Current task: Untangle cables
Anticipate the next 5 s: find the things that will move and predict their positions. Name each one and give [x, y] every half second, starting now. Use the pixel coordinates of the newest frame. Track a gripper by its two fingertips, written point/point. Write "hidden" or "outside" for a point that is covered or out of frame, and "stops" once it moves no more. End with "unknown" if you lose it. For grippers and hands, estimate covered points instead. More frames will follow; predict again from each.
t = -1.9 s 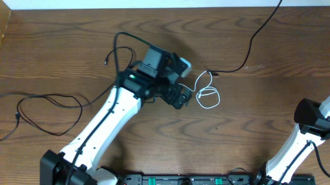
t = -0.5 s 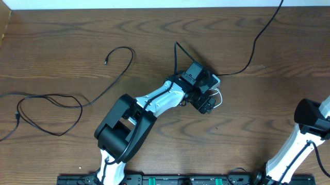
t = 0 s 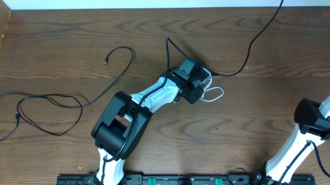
white cable: [203, 88] [192, 82] [175, 74] [174, 72] [187, 77] stops
black cable: [250, 44] [253, 40] [269, 50] [280, 56] [274, 56] [285, 65] [285, 75] [285, 75] [285, 75] [288, 75] [300, 75]
robot's left gripper: [197, 92]/[198, 93] [174, 87]/[174, 88] [145, 78]/[145, 79] [170, 78]/[170, 78] [177, 79]/[177, 80] [177, 79]/[178, 79] [177, 78]/[178, 79] [177, 78]/[178, 79] [177, 78]/[178, 79] [178, 76]/[179, 77] [187, 76]/[189, 77]
robot's right gripper: outside outside outside outside outside outside outside [296, 26]/[318, 31] [256, 54]/[276, 55] [250, 72]/[270, 74] [275, 68]/[298, 74]

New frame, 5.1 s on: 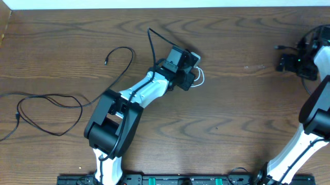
robot's left gripper: [190, 76]/[192, 77] [185, 72]/[202, 83] [173, 68]/[194, 81] [150, 68]/[175, 79] [146, 69]/[172, 79] [146, 69]/[172, 79] [145, 71]/[171, 81] [133, 72]/[160, 80] [96, 78]/[127, 82] [82, 95]/[113, 95] [88, 101]/[116, 101]
robot's right gripper: [281, 68]/[304, 75] [278, 66]/[298, 76] [277, 58]/[299, 66] [251, 50]/[278, 49] [248, 53]/[275, 50] stops

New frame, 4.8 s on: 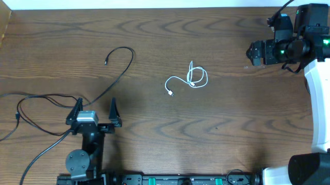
robot's left gripper: [83, 98]/[113, 98] [89, 105]/[116, 104] [87, 106]/[114, 104] stops
robot's right gripper: [248, 53]/[276, 50] [248, 53]/[276, 50] [248, 53]/[276, 50] [248, 53]/[276, 50] [248, 53]/[276, 50] [241, 49]/[269, 43] [238, 73]/[266, 68] [238, 99]/[265, 95] [240, 105]/[267, 103] [242, 104]/[271, 101] [242, 104]/[271, 101]

